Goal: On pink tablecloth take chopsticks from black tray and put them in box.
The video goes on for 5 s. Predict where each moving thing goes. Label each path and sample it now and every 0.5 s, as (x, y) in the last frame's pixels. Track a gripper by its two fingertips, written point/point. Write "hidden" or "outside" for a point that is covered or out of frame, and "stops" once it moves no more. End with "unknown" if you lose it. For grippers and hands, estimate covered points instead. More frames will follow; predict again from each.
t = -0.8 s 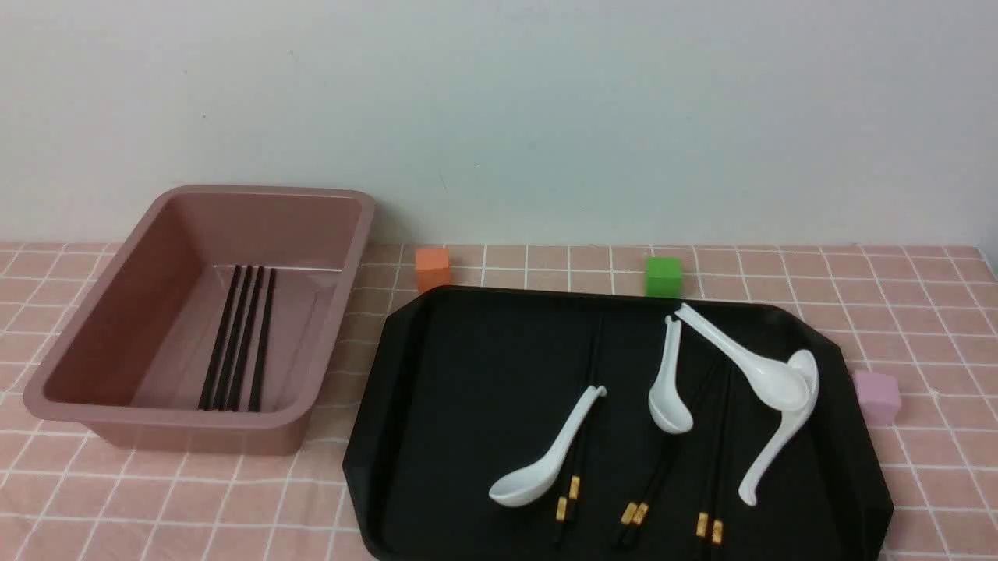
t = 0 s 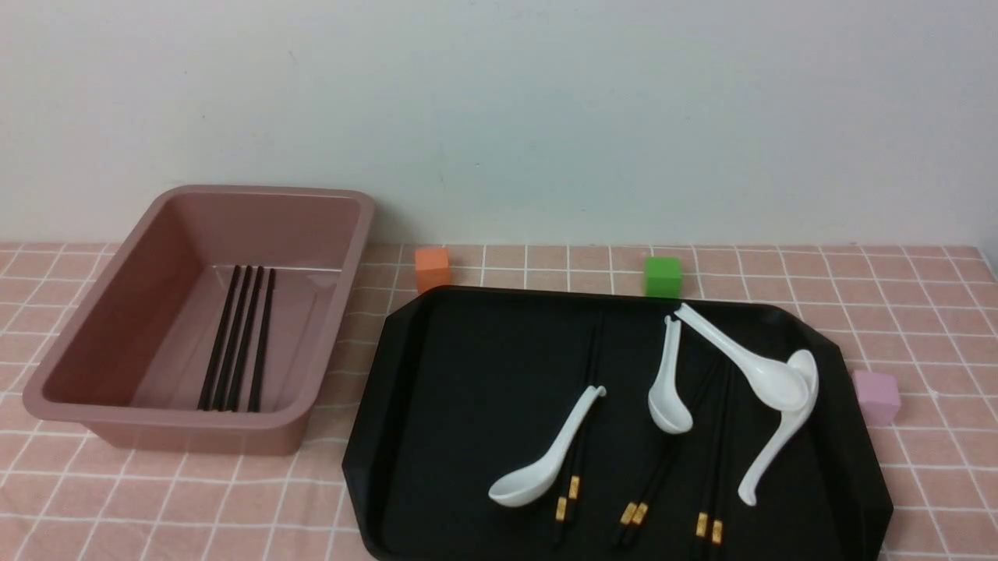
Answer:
black chopstick pair with gold bands: (717, 460) (717, 460) (717, 460) (717, 460) (717, 460) (717, 460) (740, 444) (605, 328) (319, 195) (248, 327) (262, 343)
white soup spoon: (669, 385) (669, 385) (669, 385) (669, 385) (669, 385) (669, 385) (651, 379) (638, 374) stops
robot's right gripper: outside outside (985, 510)/(991, 510) (773, 480)/(775, 480) (693, 492)/(736, 490) (689, 485)/(740, 489) (709, 491)/(727, 492) (698, 377)/(719, 377) (269, 246)/(289, 242) (219, 267)/(279, 250) (372, 121)/(392, 112)

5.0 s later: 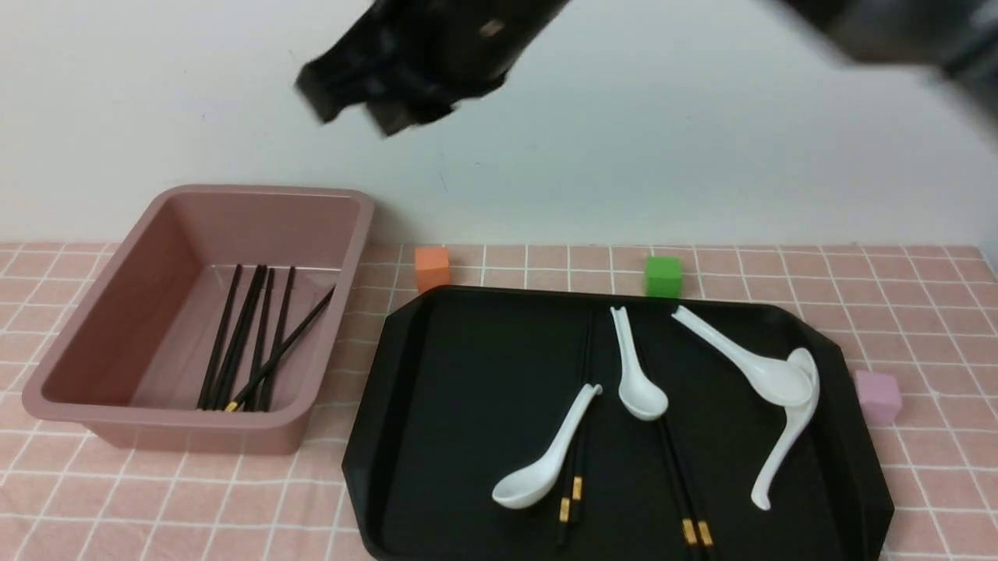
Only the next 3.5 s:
robot's right gripper: (372, 121)/(392, 112) (710, 320)/(711, 320) (915, 422)/(915, 422) outside stops

